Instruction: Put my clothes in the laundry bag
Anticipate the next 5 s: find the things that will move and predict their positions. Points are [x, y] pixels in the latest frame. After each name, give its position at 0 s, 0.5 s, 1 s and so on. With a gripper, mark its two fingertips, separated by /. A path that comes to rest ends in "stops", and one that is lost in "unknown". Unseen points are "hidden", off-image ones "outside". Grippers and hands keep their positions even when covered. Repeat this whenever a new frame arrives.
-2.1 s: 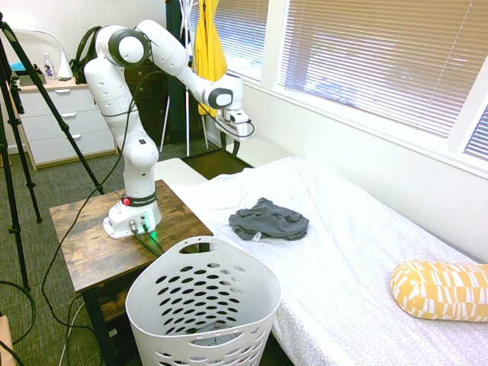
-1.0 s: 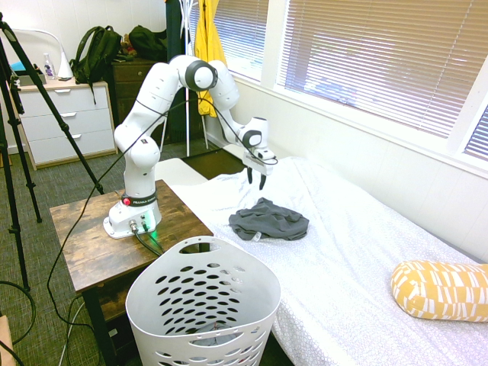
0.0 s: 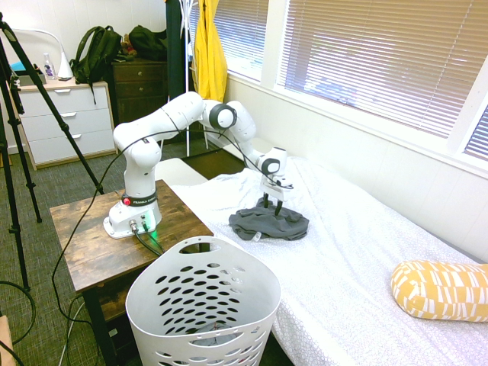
dark gray shirt: [269, 221] [269, 221] [269, 222] [269, 222] [270, 219] [275, 210] [280, 201] [275, 196] [250, 200] [231, 214] [228, 250]
gripper: [278, 215]/[269, 209] [279, 219]/[270, 213] [278, 219]/[270, 214] [275, 220]/[270, 217] [271, 219]/[270, 218] [265, 213]/[265, 213] [278, 189]/[278, 189] [288, 158]/[288, 158] [264, 143]/[263, 143] [210, 184]/[210, 184] [191, 242]/[191, 242]

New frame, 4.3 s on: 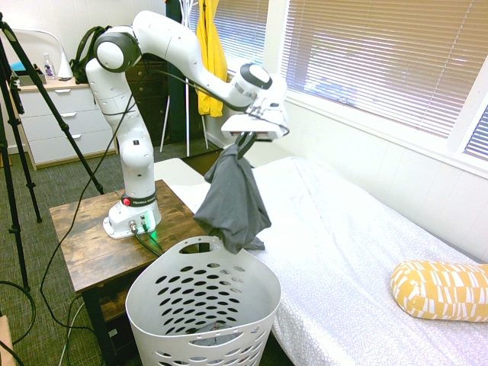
dark gray shirt: [233, 202] [229, 238] [226, 274] [223, 307] [223, 304] [224, 301] [224, 301] [224, 301] [224, 301] [224, 301] [226, 296]
gripper: [229, 162]/[229, 162] [192, 224]/[192, 224] [197, 267]/[197, 267] [205, 281]/[200, 279] [244, 247]/[231, 242] [252, 221]/[235, 216] [240, 246]/[225, 239] [238, 250]/[222, 244] [236, 248]/[226, 244] [233, 246]/[230, 245] [240, 234]/[239, 234]

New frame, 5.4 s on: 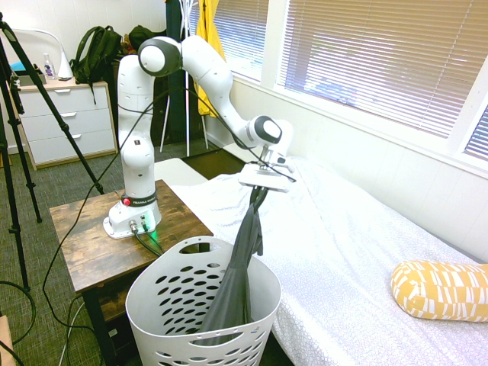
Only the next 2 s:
dark gray shirt: [233, 284] [227, 279] [209, 303] [212, 323] [213, 334]
gripper: [251, 209]/[251, 209] [219, 199]/[219, 199] [206, 255]/[206, 255] [215, 267]/[211, 265] [265, 205]/[257, 202]

